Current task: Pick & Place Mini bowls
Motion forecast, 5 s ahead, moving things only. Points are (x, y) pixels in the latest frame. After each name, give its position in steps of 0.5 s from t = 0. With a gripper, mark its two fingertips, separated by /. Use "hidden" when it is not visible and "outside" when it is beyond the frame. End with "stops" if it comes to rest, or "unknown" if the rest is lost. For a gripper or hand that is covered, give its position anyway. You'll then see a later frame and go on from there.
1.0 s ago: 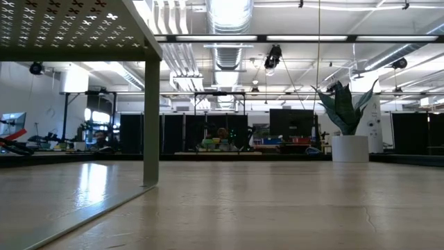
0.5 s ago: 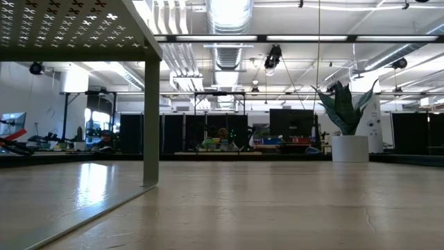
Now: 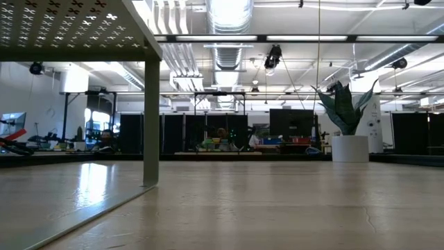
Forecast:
robot's left gripper: outside outside outside outside outside outside (88, 21)/(88, 21) (90, 32)/(90, 32) stops
robot's right gripper: outside outside outside outside outside (367, 14)/(367, 14) stops

